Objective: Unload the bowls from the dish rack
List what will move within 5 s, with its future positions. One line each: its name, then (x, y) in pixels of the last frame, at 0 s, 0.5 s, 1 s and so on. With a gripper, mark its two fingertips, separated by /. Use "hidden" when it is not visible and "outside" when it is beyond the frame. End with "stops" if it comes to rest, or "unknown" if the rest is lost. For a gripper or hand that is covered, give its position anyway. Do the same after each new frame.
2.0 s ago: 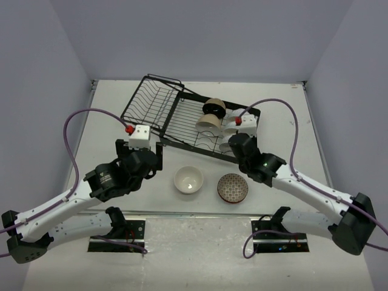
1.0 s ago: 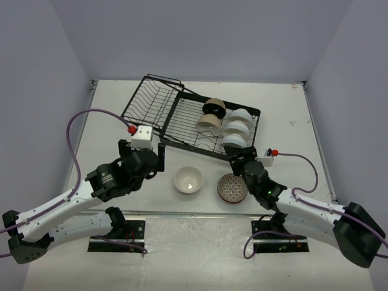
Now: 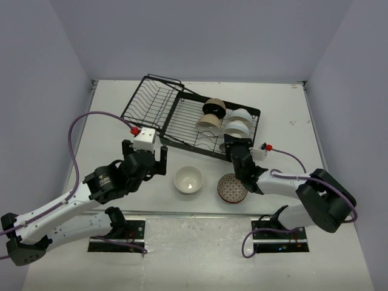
white bowl: (233, 144) (233, 144) (233, 144) (231, 143) (223, 139) (209, 119) (169, 124) (157, 152) (157, 166) stops
robot's left gripper: (140, 153)/(164, 157) (142, 153)/(166, 159) (142, 153)/(166, 159) (142, 153)/(166, 159) (142, 153)/(165, 158) (134, 151)/(159, 154) (107, 150)/(131, 144) (88, 153)/(109, 141) (89, 151)/(110, 139) (92, 149)/(114, 137) (129, 138)/(150, 133)
robot's right gripper: (226, 134)/(227, 142) (229, 135)/(229, 136) (230, 137)/(230, 138) (226, 137)/(226, 138) (216, 136)/(217, 136) (202, 116)/(203, 116) (161, 130)/(161, 130) (144, 167)/(145, 166) (151, 180)/(151, 179) (148, 186)/(155, 173) (174, 175)/(188, 158)

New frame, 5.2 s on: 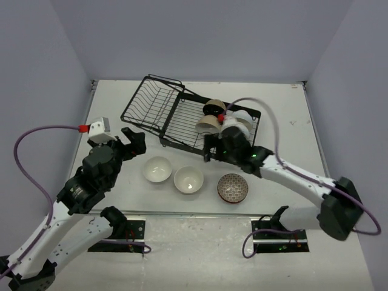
robot's left gripper: (121, 139)/(143, 133) (108, 143)/(131, 135) (109, 143)/(132, 135) (110, 143)/(134, 137) (111, 143)/(135, 137) stops
robot's right gripper: (202, 152)/(221, 149) (221, 118)/(236, 130) (231, 127)/(236, 144) (233, 123)/(236, 137) (231, 125)/(231, 129) (232, 125)/(232, 126) (232, 128)/(232, 128) (228, 129)/(228, 129) (226, 131)/(227, 131) (226, 129)/(226, 129) (228, 128)/(228, 128)

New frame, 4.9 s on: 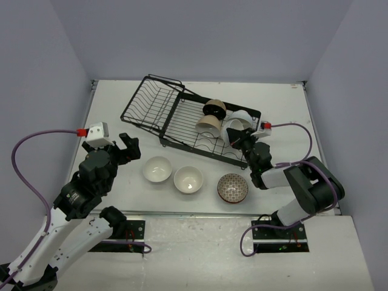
white bowl: (232, 132) (232, 133) (233, 136) (230, 140) (231, 142) (234, 142) (188, 142) (162, 154) (157, 164) stops
robot's left gripper: (113, 143)/(137, 139) (113, 143)/(137, 139) (113, 143)/(137, 138) (113, 143)/(137, 138) (113, 143)/(137, 138) (113, 143)/(137, 138) (102, 145)/(126, 138) (86, 153)/(107, 140) (81, 155)/(100, 141) stops
robot's right gripper: (228, 128)/(228, 128) (228, 129)/(228, 129) (222, 133)/(222, 133) (213, 144)/(213, 144) (218, 148)/(220, 148) (221, 148)/(222, 148) (183, 144)/(183, 144) (150, 173)/(150, 173) (152, 180)/(152, 180) (153, 180)/(154, 179) (156, 182)/(159, 175)

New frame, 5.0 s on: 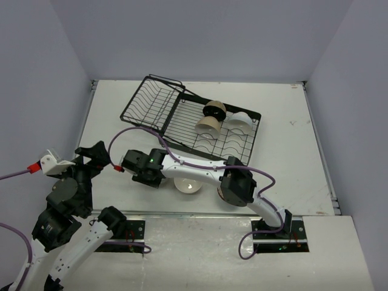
robot's left gripper: (82, 154)/(101, 141) (83, 153)/(102, 141) (84, 153)/(103, 141) (84, 153)/(103, 141) (87, 151)/(107, 139) (118, 140)/(141, 135) (176, 138)/(191, 130) (202, 137)/(213, 123) (206, 127)/(215, 116) (210, 124)/(212, 120) (213, 123)/(214, 122)
robot's right gripper: (156, 182)/(159, 175) (154, 182)/(158, 173) (152, 175)/(153, 174) (153, 176)/(153, 175) (151, 177)/(155, 170) (197, 145)/(210, 137) (243, 144)/(266, 145) (258, 149)/(277, 151) (261, 151)/(279, 151) (259, 152)/(277, 150) (257, 153)/(275, 150)

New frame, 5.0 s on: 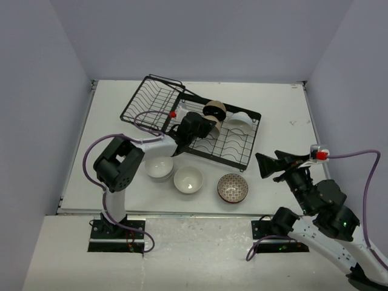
tan bowl with white inside: (209, 127) (209, 127) (210, 126) (213, 123) (212, 119) (202, 120) (189, 134) (188, 153) (190, 168) (189, 173) (189, 176)
robot's left gripper: (213, 123)/(214, 122) (213, 124)/(213, 124) (216, 124)/(216, 124) (218, 120)/(218, 120) (216, 117)/(216, 117) (208, 118)/(208, 118) (196, 134)/(196, 134) (196, 157)/(197, 157) (201, 174)/(201, 174) (201, 181)/(201, 182) (201, 185)/(201, 185)
robot's right gripper: (257, 153)/(275, 150) (257, 153)/(275, 150) (255, 154)/(273, 150) (255, 154)/(273, 150) (255, 154)/(273, 150) (255, 154)/(273, 150) (256, 154)/(274, 150) (251, 152)/(272, 149) stops

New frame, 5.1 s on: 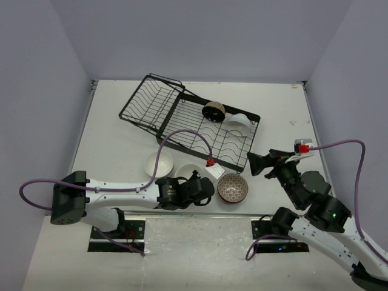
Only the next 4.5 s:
robot's left gripper: (201, 185)/(202, 185) (204, 188)/(204, 188) (204, 187)/(204, 188) (203, 186)/(206, 189) (198, 175)/(212, 188) (172, 122)/(194, 119) (198, 118)/(210, 103) (210, 116)/(217, 102) (215, 106)/(216, 102) (217, 103)/(217, 103)
robot's right gripper: (248, 152)/(269, 149) (248, 152)/(269, 149) (248, 152)/(269, 149) (248, 152)/(269, 149) (246, 152)/(267, 149) (236, 150)/(258, 148) (252, 147)/(273, 148) (252, 149)/(273, 151) stops

